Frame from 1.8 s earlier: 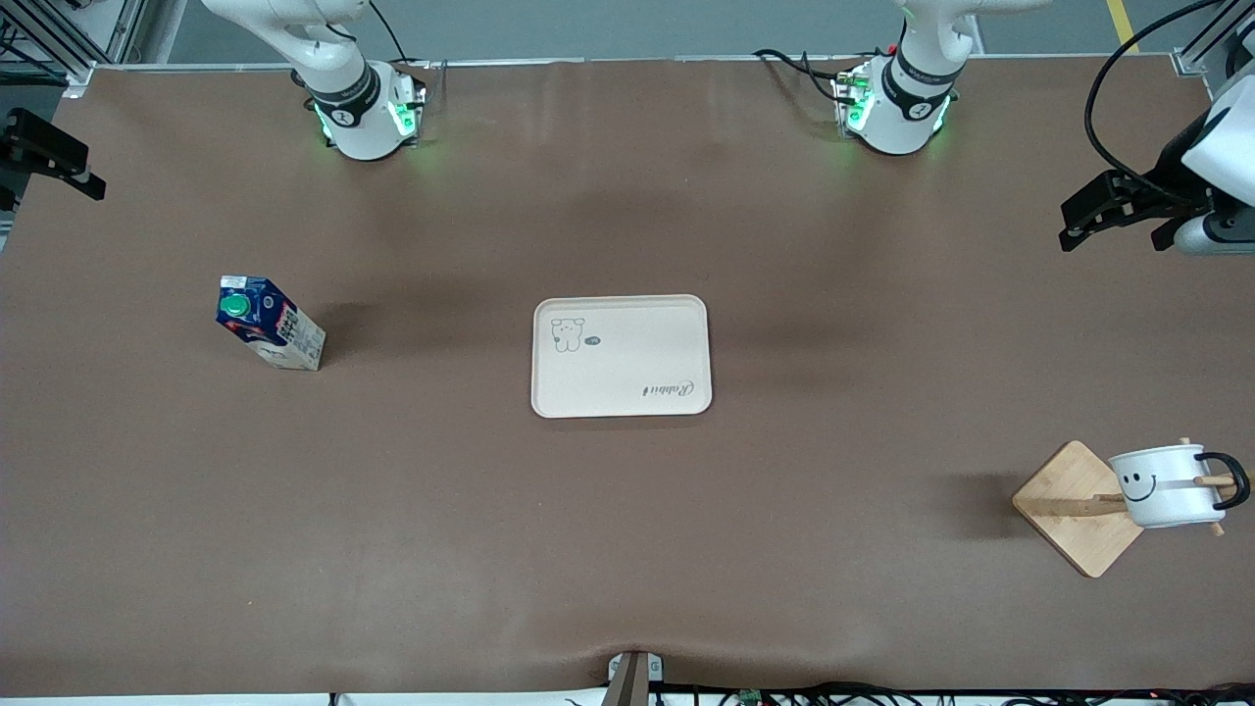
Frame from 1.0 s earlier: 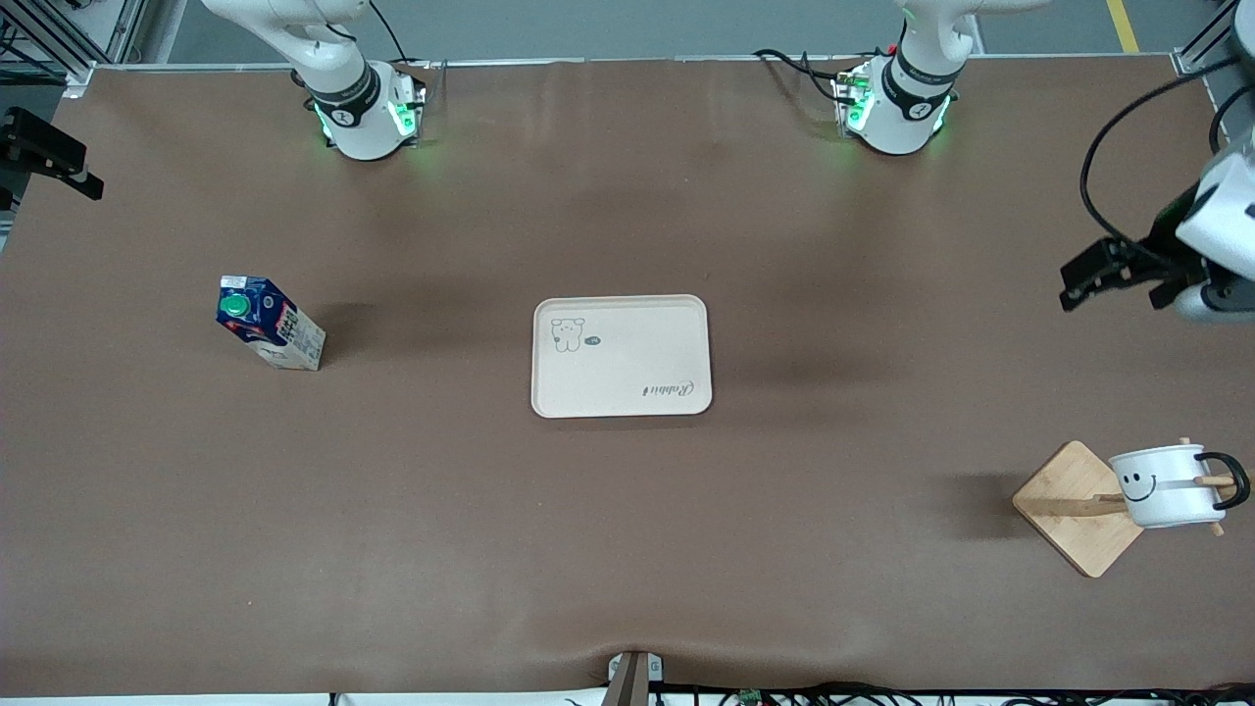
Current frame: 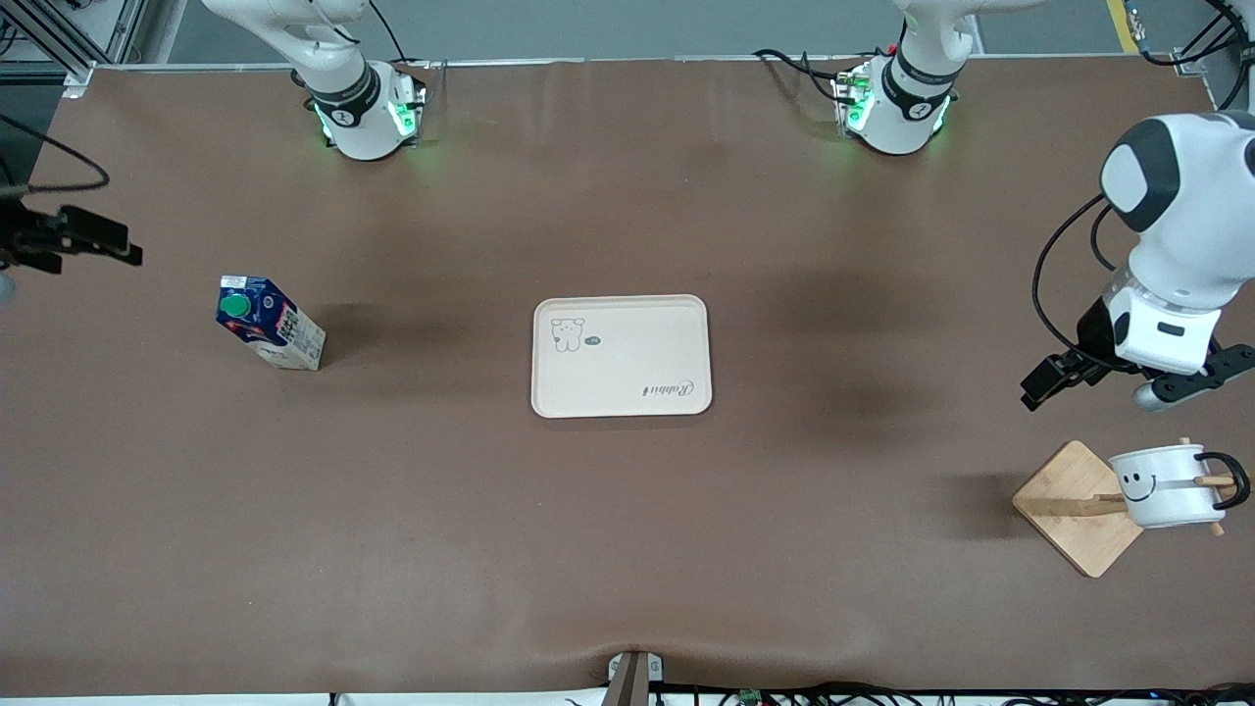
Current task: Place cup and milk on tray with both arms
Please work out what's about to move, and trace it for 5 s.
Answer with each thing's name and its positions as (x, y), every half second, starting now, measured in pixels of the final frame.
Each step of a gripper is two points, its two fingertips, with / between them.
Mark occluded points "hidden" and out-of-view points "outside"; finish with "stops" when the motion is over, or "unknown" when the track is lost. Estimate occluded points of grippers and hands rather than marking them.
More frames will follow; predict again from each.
blue and white milk carton: (271, 324) (271, 324) (271, 324) (271, 324) (271, 324) (271, 324) (274, 311) (322, 302) (465, 309) (552, 320) (565, 324)
robot's left gripper: (1030, 406)/(1084, 382) (1056, 440)/(1098, 406) (1083, 464)/(1130, 434) (1091, 473)/(1139, 446) (1089, 480)/(1137, 458) (1093, 480)/(1134, 464) (1100, 478)/(1125, 468) (1108, 475)/(1115, 473) stops
robot's right gripper: (67, 267)/(140, 260) (121, 311)/(187, 305) (187, 306)/(246, 307) (201, 296)/(258, 304) (202, 290)/(257, 301) (223, 291)/(276, 301) (235, 286)/(276, 293) (263, 261)/(310, 262) (451, 262)/(499, 268) (537, 303)/(581, 305) (540, 305)/(584, 308)

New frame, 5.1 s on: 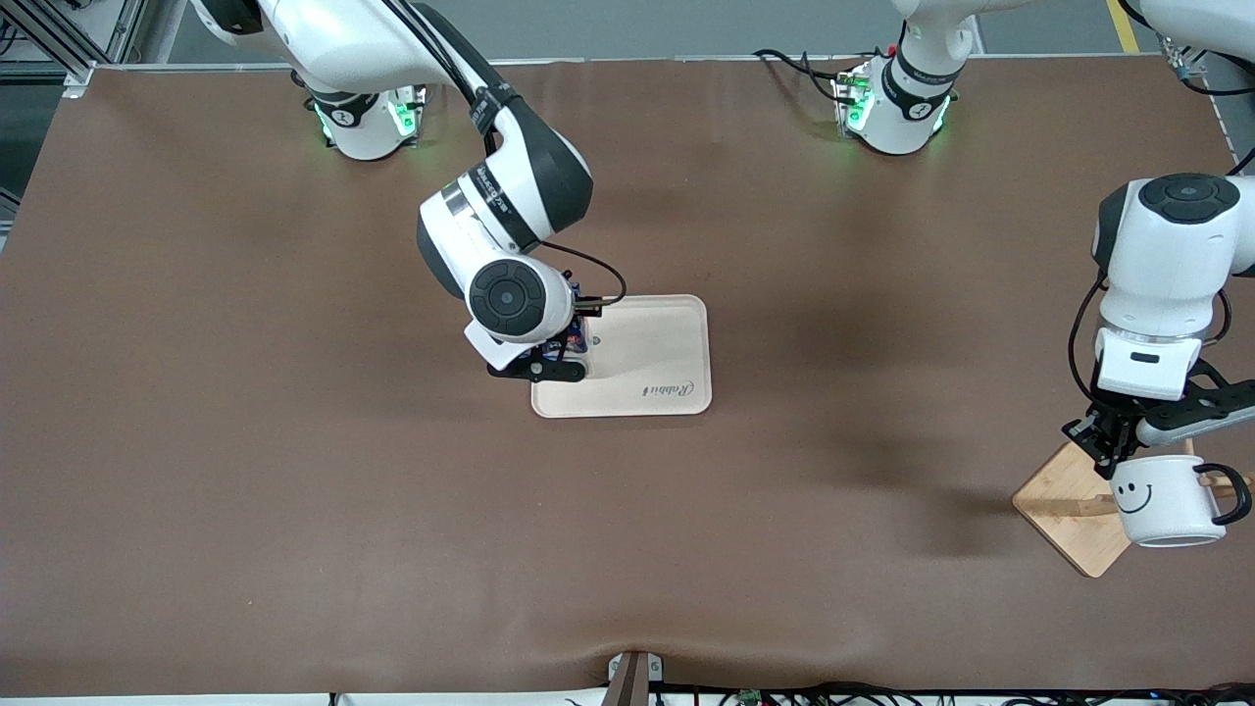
white smiley cup: (1173, 500) (1142, 474) (1016, 427) (869, 387) (745, 353) hidden hidden hidden hidden hidden hidden
robot's left gripper: (1105, 476)/(1109, 474) (1076, 450)/(1080, 449) (960, 406)/(964, 404) (808, 354)/(812, 352) (697, 322)/(701, 321) (651, 306)/(654, 304) (643, 290)/(646, 289) (648, 288)/(651, 287) (649, 288)/(652, 286) (643, 282)/(646, 280) (629, 287)/(654, 273)
robot's right gripper: (540, 305)/(584, 308) (546, 303)/(594, 306) (520, 307)/(580, 312) (393, 298)/(461, 313) (167, 278)/(240, 306) (114, 275)/(181, 291) (63, 237)/(140, 245) stops

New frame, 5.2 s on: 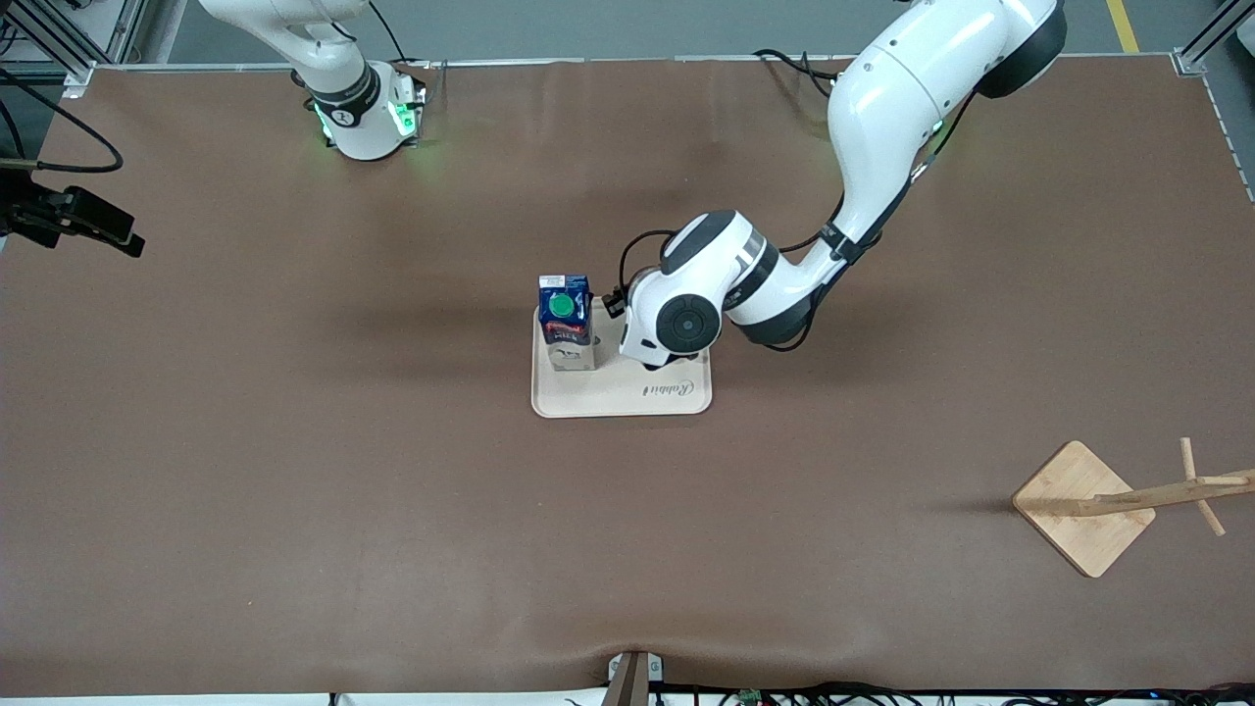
robot's left gripper: (619, 288)/(657, 269) (651, 304)/(706, 281) (770, 348)/(833, 325) (953, 365)/(1025, 345) (1027, 359)/(1107, 335) (1046, 330)/(1133, 308) (1094, 298)/(1185, 281) (1109, 256)/(1198, 240) (1095, 239)/(1181, 225) (1089, 231)/(1174, 219) (1081, 231)/(1166, 221)

